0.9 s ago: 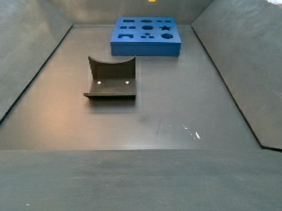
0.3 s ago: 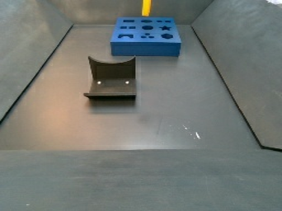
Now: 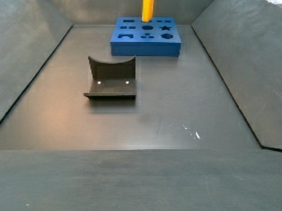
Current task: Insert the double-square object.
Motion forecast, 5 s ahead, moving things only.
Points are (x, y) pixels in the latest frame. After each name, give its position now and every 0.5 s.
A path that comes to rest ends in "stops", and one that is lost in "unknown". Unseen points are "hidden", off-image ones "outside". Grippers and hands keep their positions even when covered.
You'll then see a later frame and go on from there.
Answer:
yellow double-square peg: (148, 9) (149, 11) (150, 11) (149, 10) (145, 8) (137, 7) (130, 7) (127, 9) (126, 10) (127, 11) (128, 12)

